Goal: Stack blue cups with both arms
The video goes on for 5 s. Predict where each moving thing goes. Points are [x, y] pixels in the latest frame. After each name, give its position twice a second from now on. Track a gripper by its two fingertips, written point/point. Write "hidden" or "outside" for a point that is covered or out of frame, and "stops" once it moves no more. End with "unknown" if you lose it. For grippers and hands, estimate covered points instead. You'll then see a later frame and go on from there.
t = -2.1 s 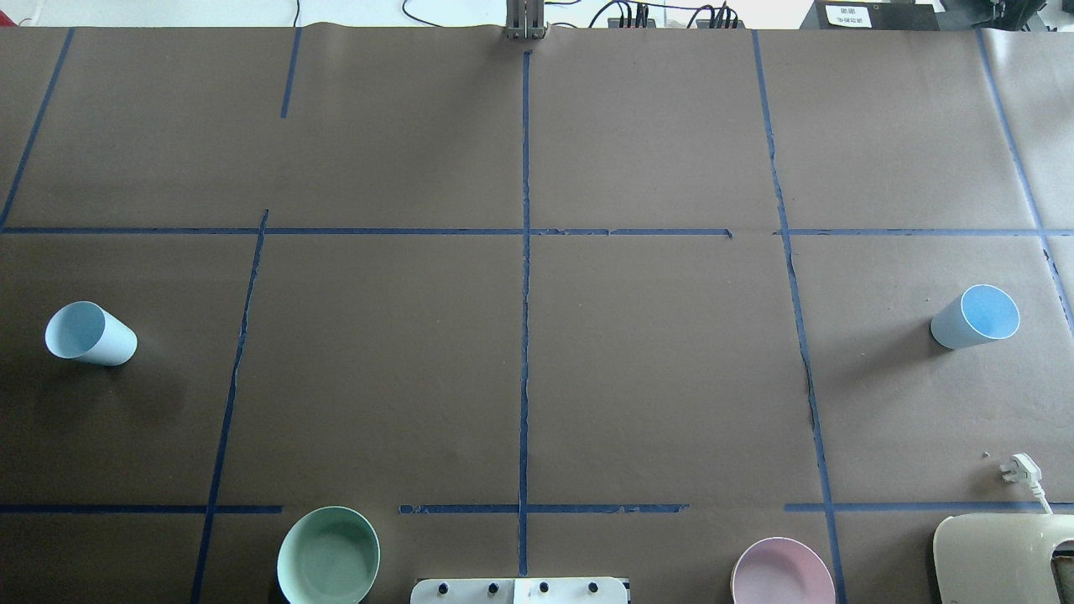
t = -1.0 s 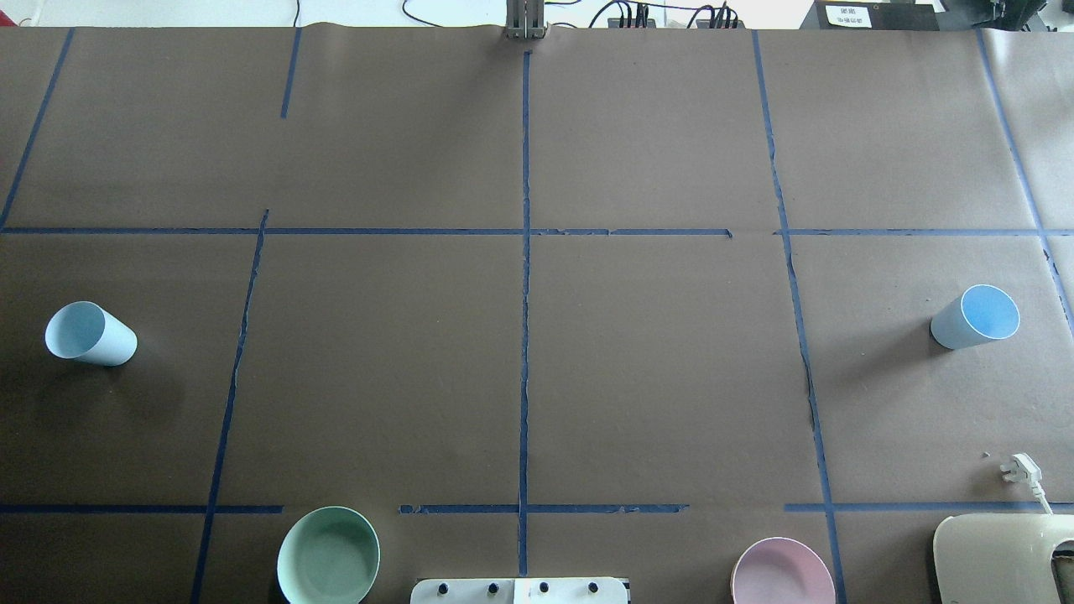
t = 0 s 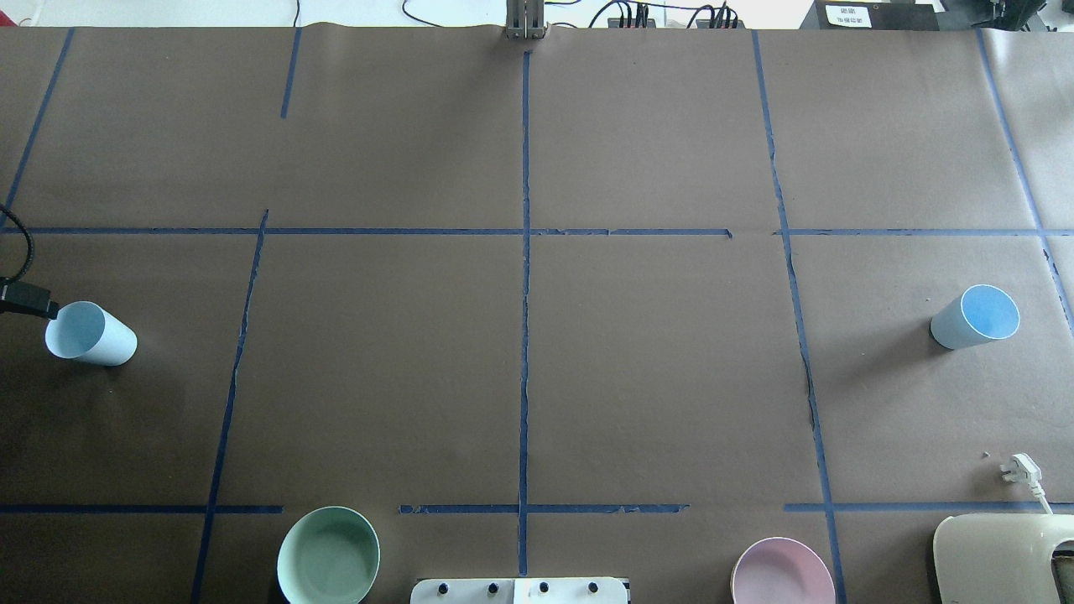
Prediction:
pale blue cup: [91, 334] [96, 336] [101, 338] [133, 321] [261, 304] [426, 299] [488, 300] [497, 305] [506, 310] stops
robot's left gripper: outside/[38, 307] [22, 335]/[72, 336] [62, 338]/[65, 338] [145, 296]/[147, 296] [303, 269]/[306, 269] [460, 302]/[462, 302] [482, 319]/[502, 314] [418, 297]/[485, 289] [189, 237]/[262, 249] outside outside

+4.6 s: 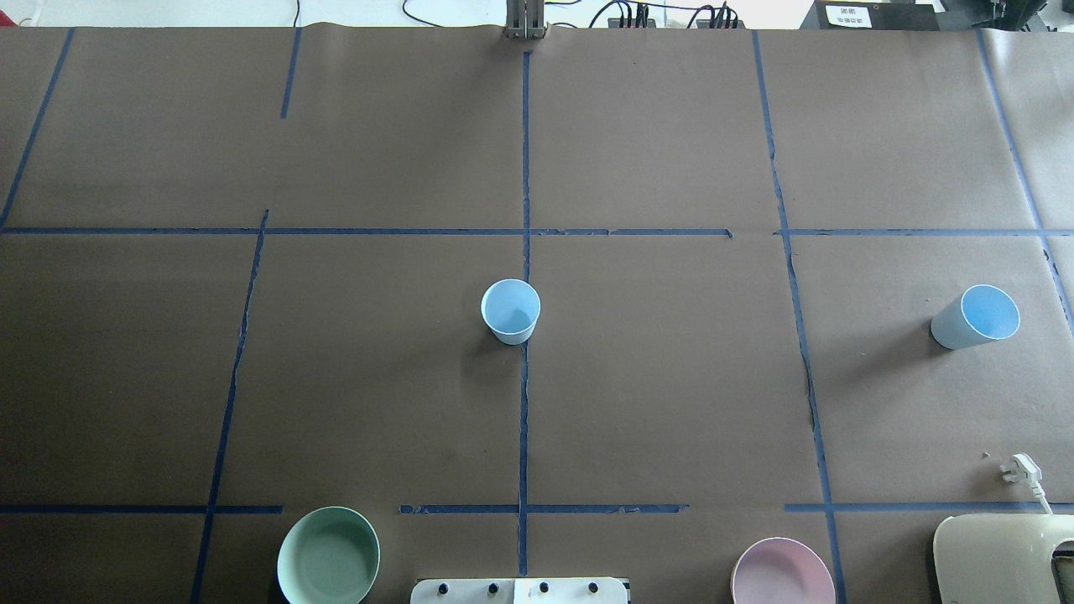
blue cup: [975, 317] [975, 317] [975, 317] [975, 317] [975, 317] [968, 315] [926, 302] [770, 254] [661, 270] [554, 287] [512, 293]
robot's right gripper: outside outside [985, 285]/[1048, 281] [985, 305]/[1045, 299] [965, 314]/[1020, 308] [973, 319]/[994, 317] [946, 307]/[947, 307] [784, 264]/[787, 265] [632, 290]/[635, 291] [554, 300]/[556, 301] [537, 300]/[539, 300]

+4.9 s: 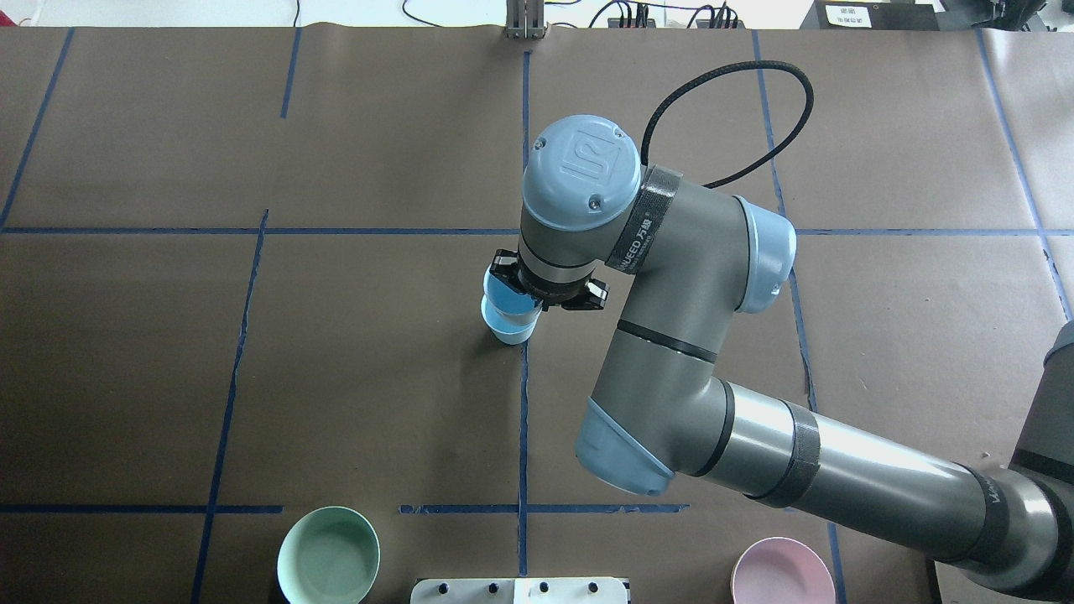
robot's right gripper: [538, 299]/[540, 300] [529, 305]/[545, 310] [530, 279]/[595, 294] [717, 204]/[783, 203] [980, 213]/[1038, 194] outside outside stops

